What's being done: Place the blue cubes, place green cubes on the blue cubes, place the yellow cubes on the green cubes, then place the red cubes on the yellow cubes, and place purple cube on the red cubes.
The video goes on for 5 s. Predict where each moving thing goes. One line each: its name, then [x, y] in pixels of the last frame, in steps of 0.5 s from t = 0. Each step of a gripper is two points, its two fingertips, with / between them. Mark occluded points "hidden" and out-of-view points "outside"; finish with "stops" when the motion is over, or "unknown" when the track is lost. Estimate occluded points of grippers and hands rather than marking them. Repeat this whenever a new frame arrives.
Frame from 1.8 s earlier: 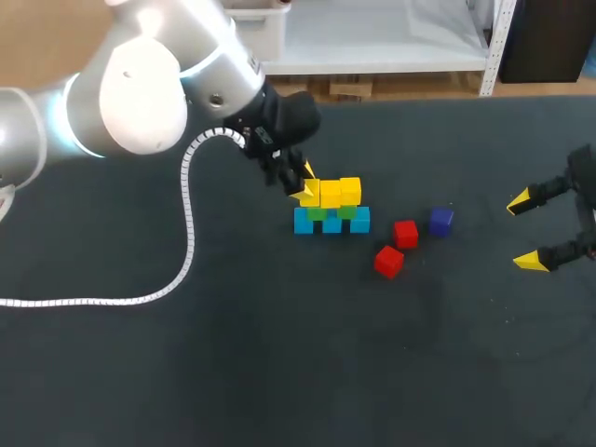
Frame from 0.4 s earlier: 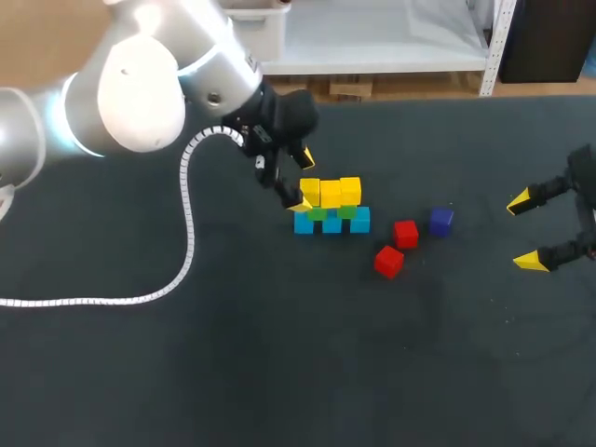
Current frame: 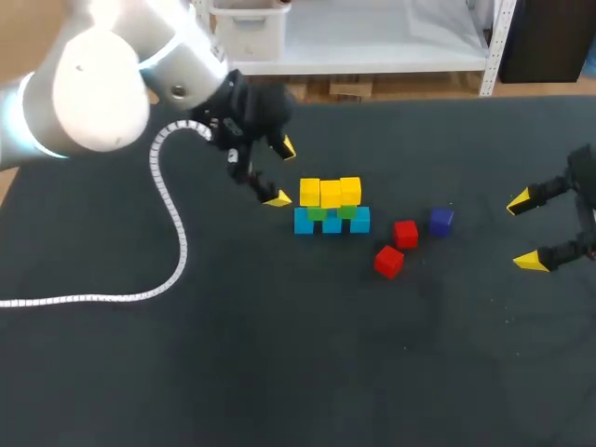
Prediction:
red cube: [405, 234] [405, 234] [405, 234] [405, 234] [405, 234] [405, 234] [405, 234] [405, 234] [405, 234] [405, 233] [410, 215]
robot's left gripper: [291, 156]/[287, 199] [249, 149]/[242, 197] [208, 150]/[192, 199] [201, 150]/[179, 197] stops
robot's right gripper: [517, 261]/[512, 212] [517, 261]/[512, 212] [517, 261]/[512, 212] [517, 261]/[512, 212] [517, 261]/[512, 212] [484, 240]/[475, 188] [444, 233]/[432, 185] [426, 251]/[417, 203] [416, 242]/[410, 215] [410, 238]/[405, 219] [412, 224]/[410, 208]

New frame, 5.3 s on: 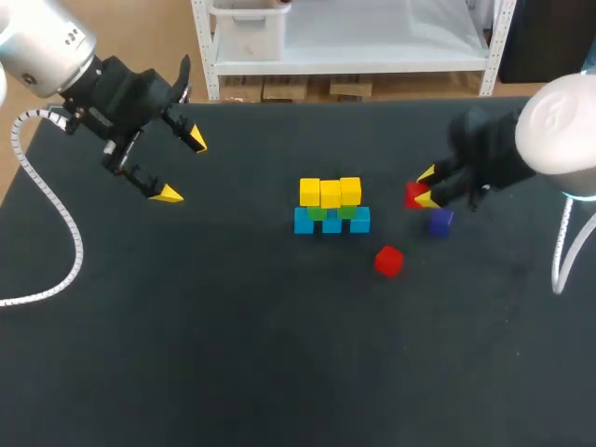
red cube: [417, 195] [407, 165] [364, 167] [348, 175] [346, 176] [344, 176] stops
robot's right gripper: [420, 201]/[422, 186] [411, 171]/[414, 154] [369, 172]/[371, 155] [352, 180]/[353, 163] [348, 182]/[350, 165] stops

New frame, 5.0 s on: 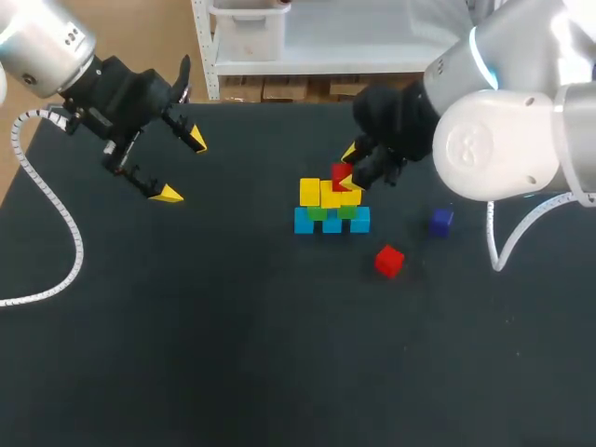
robot's left gripper: [201, 149]/[180, 196] [201, 149]/[179, 196] [201, 149]/[180, 196] [201, 149]/[180, 196] [203, 149]/[180, 196] [259, 165]/[238, 213] [284, 198]/[278, 248] [246, 198]/[238, 250] [234, 192]/[222, 244] stops
robot's right gripper: [346, 184]/[348, 163] [353, 188]/[356, 144] [436, 190]/[434, 146] [504, 207]/[500, 162] [522, 205]/[512, 163] [521, 204]/[511, 162] [521, 204]/[511, 162] [522, 204]/[511, 162] [522, 227]/[497, 179] [487, 260]/[445, 215] [449, 267]/[396, 238]

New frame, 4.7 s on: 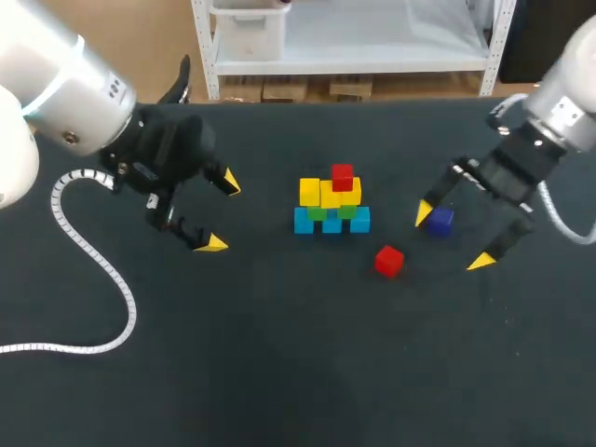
red cube: [389, 262] [389, 262] [389, 262] [389, 262] [383, 260] [362, 260] [336, 284] [328, 301] [324, 308] stops
robot's right gripper: [465, 265]/[418, 225] [437, 266]/[384, 239] [414, 259]/[373, 239] [405, 260]/[377, 246] [400, 257]/[384, 247] [377, 256]/[362, 244] [351, 287]/[338, 274] [338, 309]/[326, 294] [354, 308]/[328, 265] [428, 253]/[415, 204] [506, 213]/[506, 166]

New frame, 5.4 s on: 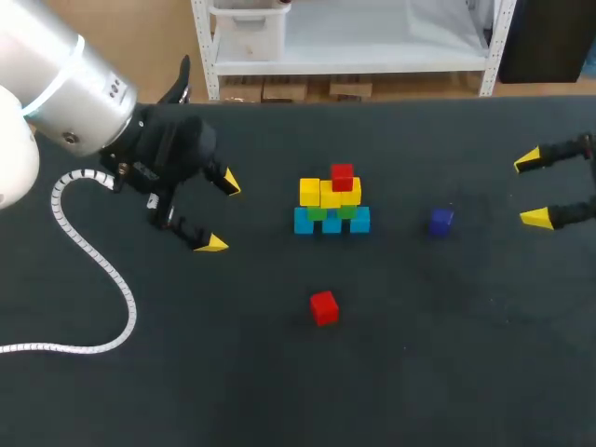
red cube: [324, 308] [324, 308] [324, 308] [324, 308] [324, 308] [324, 308] [324, 308] [324, 308] [323, 308] [322, 308] [306, 273]
robot's left gripper: [234, 192]/[222, 244] [246, 202]/[233, 254] [288, 253]/[290, 307] [302, 244]/[281, 298] [348, 264]/[304, 306] [352, 288]/[297, 311] [352, 293]/[298, 310] [352, 293]/[305, 310] [346, 299]/[307, 316] [331, 302]/[314, 310] [313, 264]/[300, 276]

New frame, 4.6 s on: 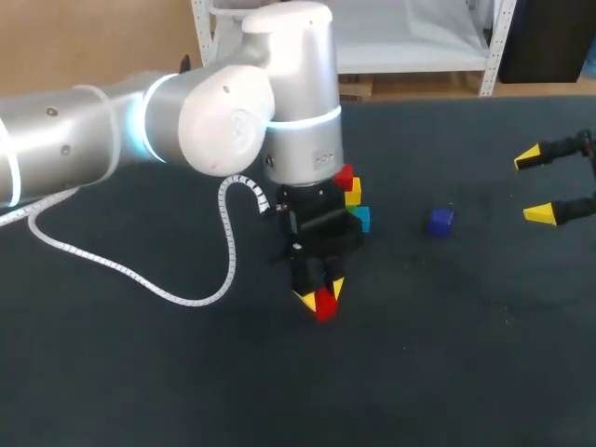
red cube: [323, 305] [299, 263] [268, 215] [270, 181] [293, 162] [308, 165] [312, 168] [315, 171] stops
robot's left gripper: [332, 298]/[316, 306] [305, 254]/[293, 267] [263, 200]/[260, 215] [269, 168]/[268, 184] [294, 151]/[293, 165] [308, 156]/[307, 170] [312, 160]/[311, 173] [316, 163]/[315, 176] stops

